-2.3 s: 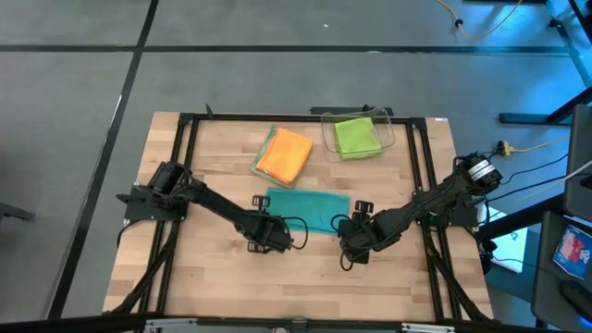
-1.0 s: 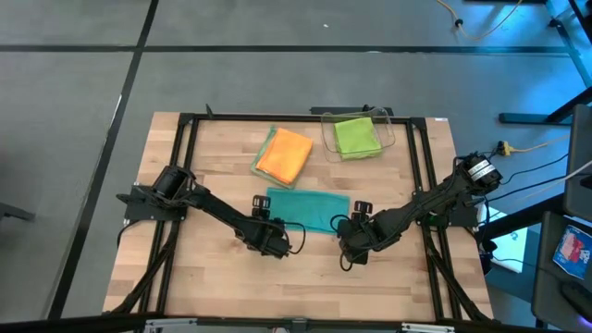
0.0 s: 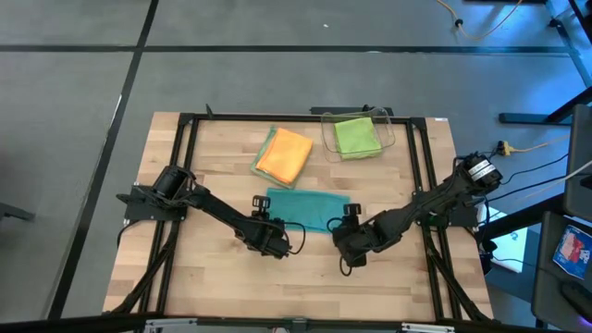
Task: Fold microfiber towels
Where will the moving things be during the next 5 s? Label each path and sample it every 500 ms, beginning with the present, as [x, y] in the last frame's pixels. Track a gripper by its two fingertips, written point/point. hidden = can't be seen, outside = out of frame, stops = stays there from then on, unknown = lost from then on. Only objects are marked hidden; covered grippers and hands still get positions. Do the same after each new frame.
robot's left gripper: [263, 216]/[263, 216] [270, 222]/[270, 222] [269, 224]/[269, 224] [268, 224]/[268, 224] [268, 224]/[268, 224] [268, 224]/[268, 224] [268, 224]/[268, 224] [268, 224]/[268, 224] [268, 224]/[268, 224] [267, 228]/[267, 228] [267, 231]/[266, 234]
robot's right gripper: [340, 240]/[339, 227] [347, 235]/[347, 222] [339, 239]/[339, 226] [338, 235]/[338, 224] [338, 233]/[338, 223] [338, 233]/[338, 225] [338, 230]/[338, 230] [340, 223]/[340, 223] [345, 222]/[345, 222] [346, 228]/[346, 228] [347, 232]/[347, 229]

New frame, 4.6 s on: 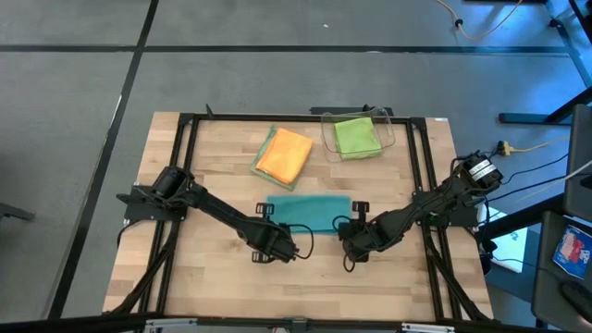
teal microfiber towel: [308, 215] [308, 216] [308, 216] [308, 216] [307, 218] [301, 227] [301, 227] [301, 227] [301, 227] [297, 228] [297, 234]
robot's left gripper: [267, 229]/[267, 229] [266, 230]/[266, 235] [260, 229]/[260, 237] [271, 230]/[273, 238] [247, 243]/[249, 252] [238, 255]/[241, 263] [242, 250]/[245, 258] [248, 246]/[251, 253] [252, 241]/[256, 249] stops
robot's right gripper: [347, 229]/[347, 229] [347, 234]/[348, 230] [349, 237]/[349, 233] [350, 231]/[350, 227] [338, 223]/[339, 219] [317, 254]/[317, 250] [303, 257]/[302, 252] [345, 219]/[346, 215] [336, 227]/[337, 224] [329, 240]/[329, 236] [324, 260]/[324, 256]

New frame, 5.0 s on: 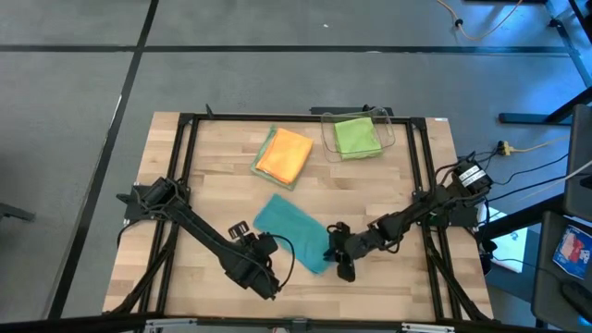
robot's left gripper: [256, 241]/[260, 248] [271, 249]/[275, 256] [313, 255]/[317, 263] [299, 235]/[305, 248] [312, 241]/[317, 254] [328, 262]/[332, 277] [321, 259]/[324, 274] [319, 265]/[319, 280] [319, 264]/[319, 277] [319, 263]/[319, 277] [320, 261]/[321, 272]
robot's right gripper: [324, 260]/[324, 256] [331, 256]/[329, 252] [354, 249]/[352, 245] [356, 251]/[352, 241] [356, 251]/[351, 241] [356, 251]/[351, 241] [356, 251]/[351, 241] [353, 253]/[346, 244] [350, 255]/[344, 246] [343, 251]/[337, 243] [338, 251]/[334, 245]

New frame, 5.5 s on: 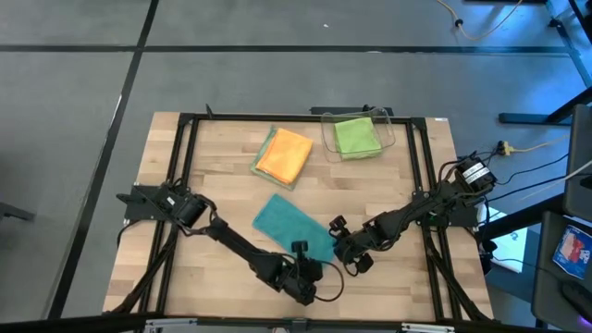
teal microfiber towel: [297, 234] [296, 235] [297, 242] [292, 241] [286, 237] [282, 235] [278, 233] stops
robot's left gripper: [319, 267]/[319, 269] [318, 271]/[318, 271] [325, 275]/[325, 275] [310, 266]/[310, 266] [293, 253]/[293, 253] [280, 246]/[280, 246] [271, 239]/[271, 239] [265, 236]/[265, 236] [260, 230]/[262, 236] [261, 230]/[264, 236] [257, 237]/[261, 244]
robot's right gripper: [337, 249]/[335, 245] [335, 247]/[334, 247] [335, 249]/[335, 249] [326, 241]/[326, 240] [309, 229]/[309, 229] [297, 223]/[297, 223] [292, 221]/[292, 221] [288, 217]/[287, 216] [288, 220]/[286, 214] [294, 214]/[291, 207] [326, 229]/[324, 222]

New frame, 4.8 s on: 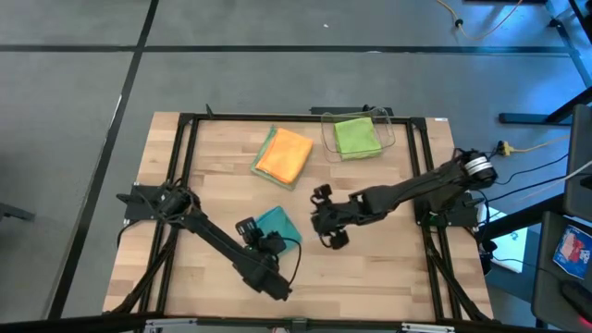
robot's left gripper: [260, 231]/[263, 238] [253, 246]/[258, 252] [256, 244]/[262, 251] [256, 244]/[262, 251] [257, 243]/[262, 250] [257, 243]/[262, 250] [256, 244]/[261, 251] [254, 246]/[258, 254] [249, 236]/[253, 244] [249, 214]/[252, 223] [261, 196]/[263, 203]
robot's right gripper: [312, 221]/[310, 214] [303, 239]/[301, 231] [288, 227]/[288, 220] [283, 227]/[283, 220] [278, 249]/[277, 242] [269, 248]/[268, 241] [264, 251]/[263, 244] [300, 232]/[299, 224] [327, 239]/[325, 231] [335, 229]/[334, 221] [342, 220]/[342, 213]

